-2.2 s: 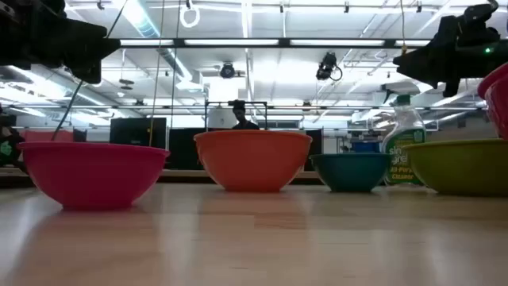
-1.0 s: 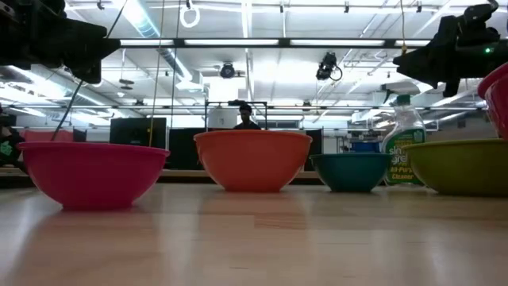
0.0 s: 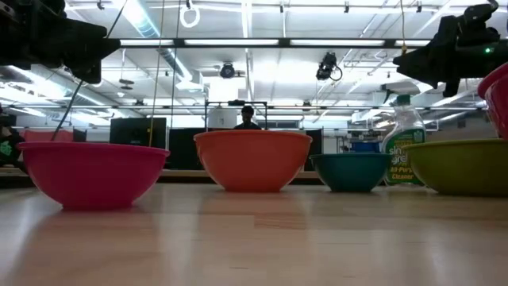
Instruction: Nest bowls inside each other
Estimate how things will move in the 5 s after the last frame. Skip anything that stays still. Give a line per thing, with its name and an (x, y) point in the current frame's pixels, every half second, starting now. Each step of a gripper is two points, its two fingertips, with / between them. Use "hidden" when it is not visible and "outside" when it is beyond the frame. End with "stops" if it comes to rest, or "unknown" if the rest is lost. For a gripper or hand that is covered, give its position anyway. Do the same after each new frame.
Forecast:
orange bowl: (252, 160) (252, 160) (252, 160) (252, 160) (252, 160) (252, 160) (252, 160) (254, 160) (255, 160) (272, 109) (362, 21)
robot's left gripper: (118, 44)/(105, 34) (118, 36)/(105, 23) (116, 20)/(102, 5) outside (127, 13)/outside (140, 36)/(132, 19) (154, 59)/(152, 47) stops
robot's right gripper: (393, 62)/(397, 70) (393, 62)/(397, 70) (393, 60)/(397, 68) (413, 5)/(410, 20) (343, 32)/(348, 40) (333, 60)/(338, 65) (301, 96)/(311, 97) (290, 139)/(303, 139) (294, 161)/(298, 161) (297, 125)/(297, 125) (354, 31)/(354, 32)

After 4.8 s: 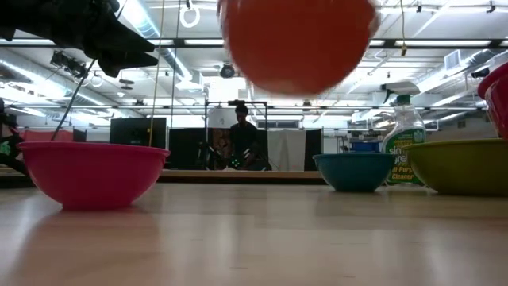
orange bowl: (298, 33) (459, 2) hidden hidden hidden hidden hidden hidden hidden hidden hidden
olive green bowl: (471, 167) (471, 167) (471, 167) (471, 167) (471, 167) (471, 167) (471, 167) (470, 167) (464, 152) (467, 111) (491, 44)
robot's right gripper: (313, 69)/(313, 70) (437, 1)/(436, 3) outside outside outside (478, 79)/(472, 79) (436, 118)/(440, 114) (464, 160)/(469, 151) (472, 158)/(472, 157) (427, 89)/(427, 89) outside

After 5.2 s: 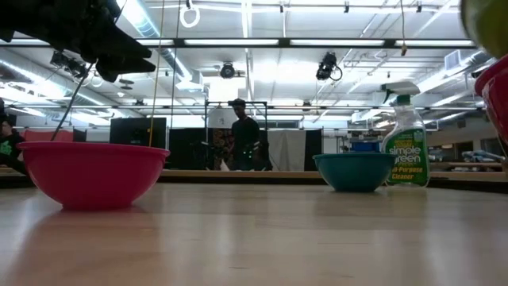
small teal bowl: (355, 172) (355, 172) (355, 172) (355, 172) (355, 172) (355, 172) (355, 172) (378, 141) (437, 69) (500, 38) hidden
robot's left gripper: (154, 67)/(150, 55) (161, 47)/(158, 32) (161, 45)/(159, 31) (161, 45)/(158, 31) (160, 51)/(157, 36) (159, 55)/(156, 41) stops
robot's right gripper: outside outside outside outside (381, 88)/(390, 85) (360, 149)/(358, 137) (359, 168)/(357, 160) (371, 129)/(371, 128) (414, 50)/(415, 51) outside outside

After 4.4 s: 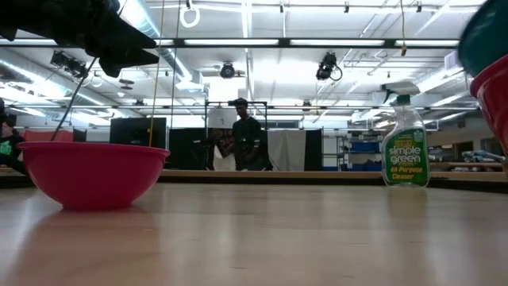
pink bowl: (94, 175) (94, 175) (94, 175) (94, 175) (94, 175) (94, 175) (101, 174) (110, 173) (256, 70) hidden hidden
robot's left gripper: (157, 59)/(155, 46) (157, 58)/(155, 45) (158, 55)/(156, 41) (148, 62)/(135, 44) (132, 73)/(106, 51) (131, 85)/(109, 66) (132, 84)/(110, 65) (132, 85)/(110, 66) (132, 85)/(110, 66) (132, 85)/(110, 66) (137, 78)/(114, 59)
robot's right gripper: outside outside outside (359, 28)/(371, 44) (215, 65)/(230, 76) (153, 142)/(174, 145) (154, 156)/(176, 159) (162, 161)/(164, 161) (234, 55)/(235, 57) outside outside

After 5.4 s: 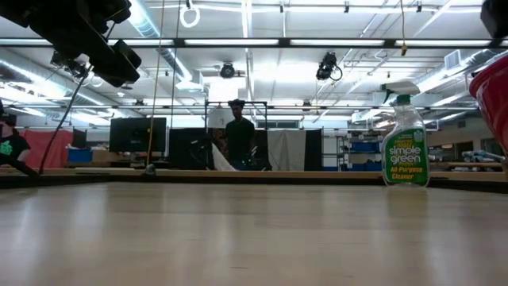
robot's left gripper: (137, 78)/(114, 59) (156, 67)/(139, 53) (171, 47)/(158, 33) (164, 29)/(155, 13) (148, 37)/(139, 20) (141, 59)/(134, 45) (141, 63)/(136, 52) (141, 50)/(136, 39) (137, 36)/(132, 27) stops
robot's right gripper: outside outside (444, 37)/(452, 51) (376, 38)/(380, 51) (393, 14)/(391, 26) (410, 14)/(408, 25) (407, 39)/(405, 48) (396, 56)/(396, 59) (401, 25)/(401, 26) (399, 47)/(400, 47) (399, 47)/(400, 47)

